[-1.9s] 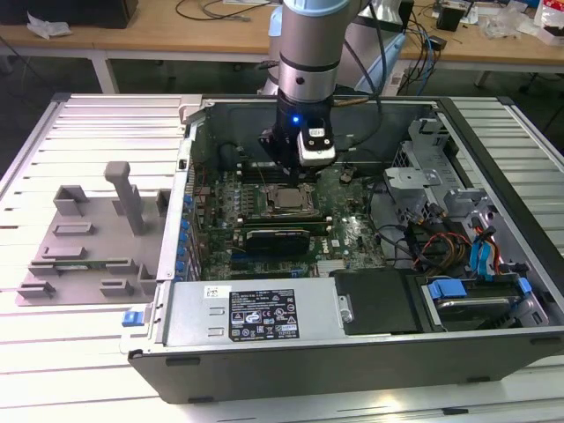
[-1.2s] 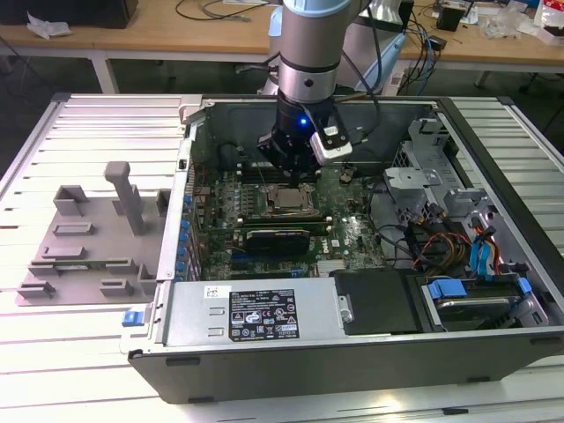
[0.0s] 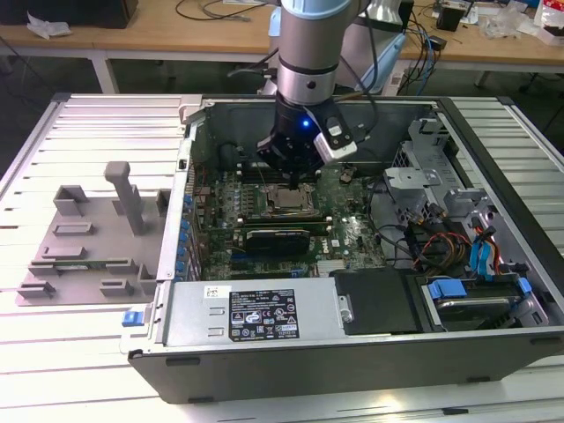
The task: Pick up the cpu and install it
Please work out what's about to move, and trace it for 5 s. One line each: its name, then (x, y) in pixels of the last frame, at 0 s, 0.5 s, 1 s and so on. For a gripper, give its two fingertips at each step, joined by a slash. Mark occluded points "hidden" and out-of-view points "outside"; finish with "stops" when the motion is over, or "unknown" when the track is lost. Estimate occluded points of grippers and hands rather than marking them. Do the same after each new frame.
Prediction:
gripper: (294, 188)/(294, 188) (291, 190)/(290, 190) (283, 192)/(282, 192) (281, 193)/(280, 193) (279, 194)/(279, 194) (278, 196)/(278, 196) (274, 200)/(273, 200) (273, 202)/(273, 202) (273, 202)/(272, 202) (273, 200)/(273, 200) (273, 195)/(273, 195)

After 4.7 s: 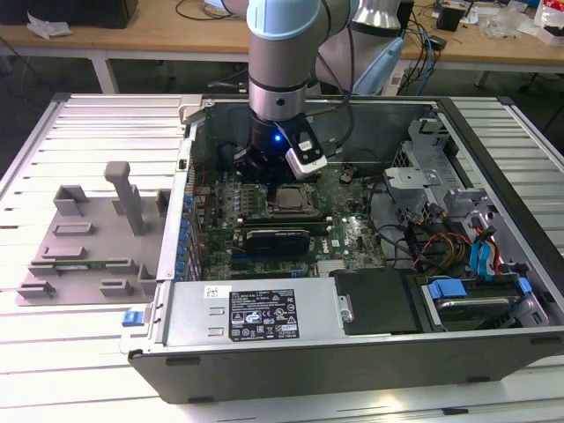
gripper: (273, 199)/(273, 199) (273, 191)/(273, 191) (273, 190)/(273, 190) (277, 189)/(277, 189) (289, 189)/(289, 189) (295, 189)/(295, 189) stops

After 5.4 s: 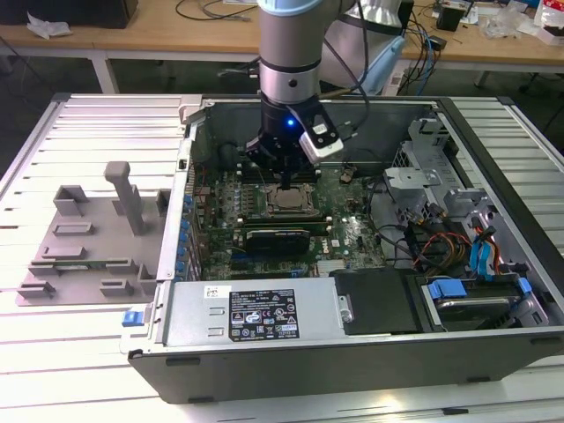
gripper: (288, 188)/(288, 188) (278, 188)/(278, 188) (278, 185)/(278, 185) (279, 179)/(278, 179) (278, 177)/(278, 177) (260, 177)/(260, 177) (250, 172)/(250, 172) (246, 162)/(245, 162) (246, 162)/(245, 162) (248, 163)/(248, 163) (255, 164)/(255, 164)

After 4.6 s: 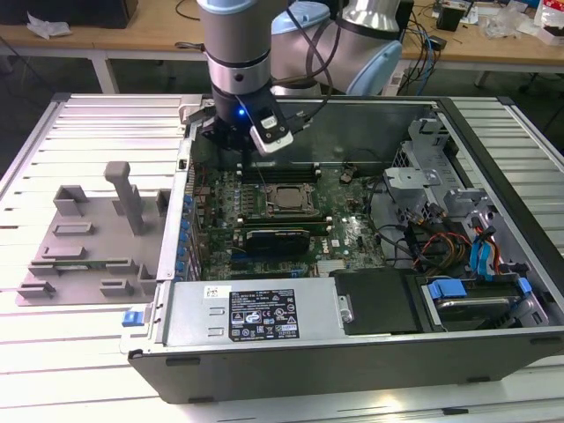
metal CPU socket lever: (261, 174) (263, 174) (268, 174) (278, 176) (284, 177) stops
gripper: (250, 163)/(249, 163) (256, 164)/(256, 164) (261, 165)/(261, 165) (265, 166)/(265, 166) (271, 167)/(271, 167) (275, 167)/(274, 167) (276, 167)/(275, 167) (276, 167)/(276, 167) stops

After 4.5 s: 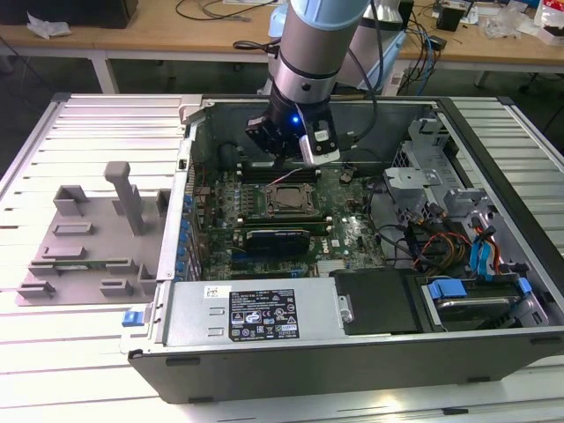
gripper: (280, 167)/(280, 167) (280, 168)/(280, 168) (282, 168)/(281, 168) (284, 168)/(284, 168) (286, 170)/(285, 170) (287, 172)/(286, 171) (289, 174)/(288, 174) stops

